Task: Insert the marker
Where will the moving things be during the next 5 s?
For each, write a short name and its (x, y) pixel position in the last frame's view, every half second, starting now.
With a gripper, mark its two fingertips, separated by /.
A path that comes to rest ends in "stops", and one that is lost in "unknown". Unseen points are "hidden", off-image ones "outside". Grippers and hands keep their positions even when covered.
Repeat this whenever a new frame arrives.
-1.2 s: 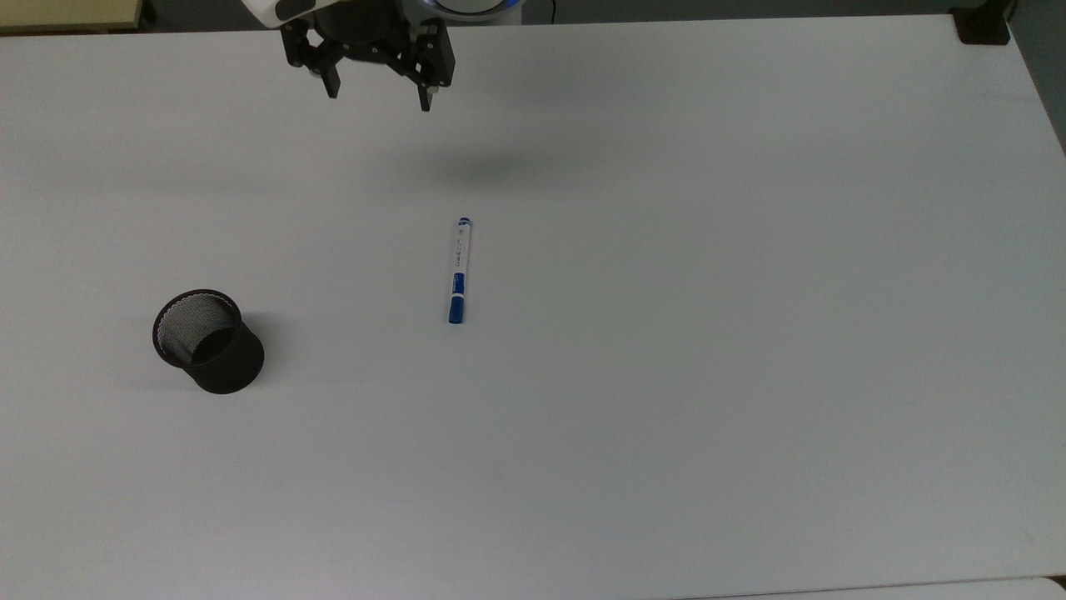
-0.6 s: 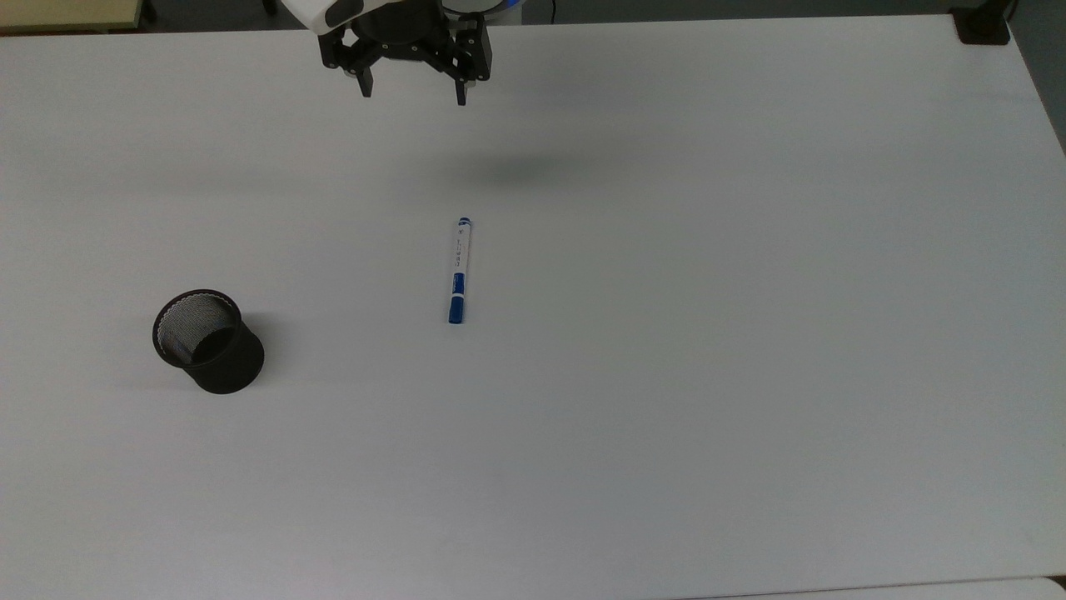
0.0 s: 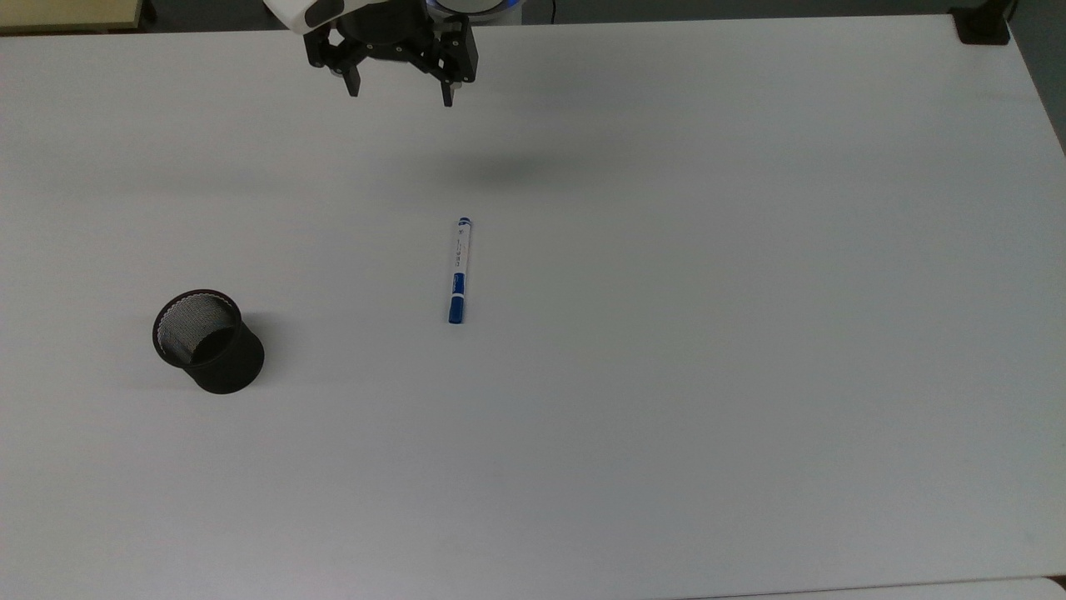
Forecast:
gripper: (359, 90)/(444, 98) (362, 157)/(444, 165) (355, 243)/(432, 253) (377, 284)/(449, 292) (422, 311)/(475, 317) (434, 320)/(464, 324) (442, 324)/(462, 326) (442, 325)/(459, 327) (431, 321)/(474, 326) (457, 318)/(484, 321) (462, 316)/(476, 318)

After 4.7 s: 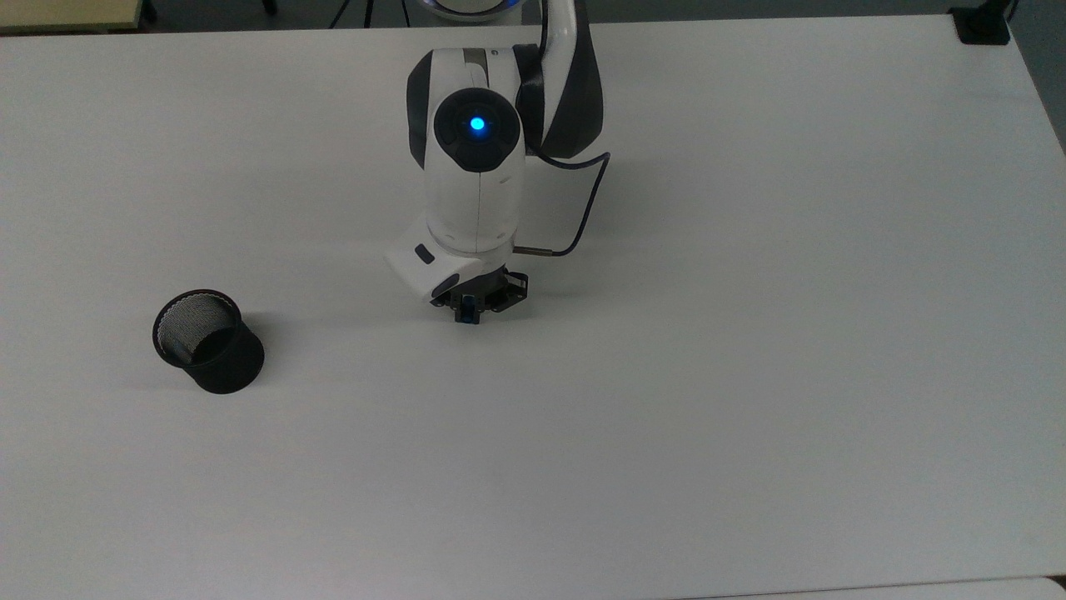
blue and white marker: (475, 268) (463, 262) (408, 259) (277, 286) (171, 309) (128, 329) (156, 339) (192, 347) stops
gripper: (462, 317)/(476, 318) (460, 311)/(473, 313) (388, 296)/(403, 299) (224, 323)/(239, 329) (83, 327)/(97, 335) (52, 344)/(64, 352) (95, 354)/(107, 362) (100, 348)/(145, 373) (190, 306)/(254, 345) (350, 189)/(425, 223) (389, 112)/(471, 128)

